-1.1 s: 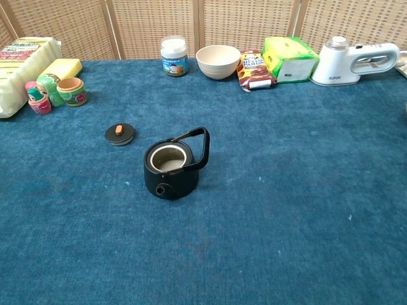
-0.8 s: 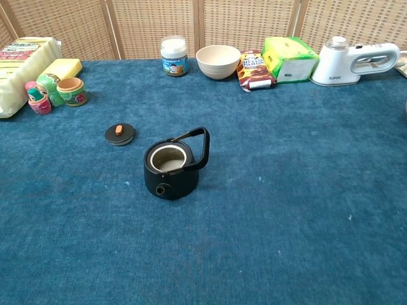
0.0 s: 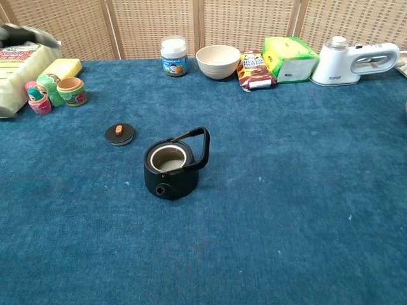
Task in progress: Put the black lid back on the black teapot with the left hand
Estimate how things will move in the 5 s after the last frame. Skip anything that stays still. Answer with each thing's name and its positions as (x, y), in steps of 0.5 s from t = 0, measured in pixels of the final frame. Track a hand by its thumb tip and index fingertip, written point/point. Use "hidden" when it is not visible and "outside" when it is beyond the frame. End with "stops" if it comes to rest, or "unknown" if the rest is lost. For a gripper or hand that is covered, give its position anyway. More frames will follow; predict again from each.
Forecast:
black teapot lid with orange knob: (120, 134) (120, 134) (120, 134) (120, 134) (118, 135) (117, 134) (119, 120) (124, 113) (140, 134) (156, 150) (163, 152)
left five-fingered robot hand: (13, 115)/(58, 46) (69, 130)/(108, 83) (88, 142)/(128, 101) (100, 148)/(130, 121) (103, 148)/(130, 126) (103, 144)/(127, 125) (105, 131)/(131, 111) (109, 126)/(139, 103) (121, 146)/(157, 124) (137, 161)/(174, 140) (144, 162)/(180, 142)

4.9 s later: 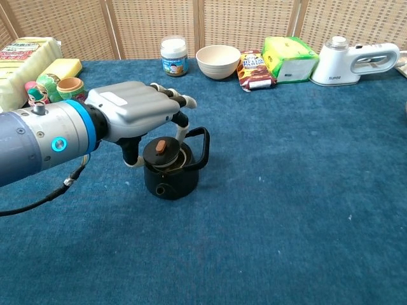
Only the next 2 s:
black teapot lid with orange knob: (162, 152) (166, 152) (169, 156) stops
left five-fingered robot hand: (143, 161)/(179, 142) (148, 162)/(183, 142) (150, 162)/(183, 137) (148, 160)/(189, 125) outside

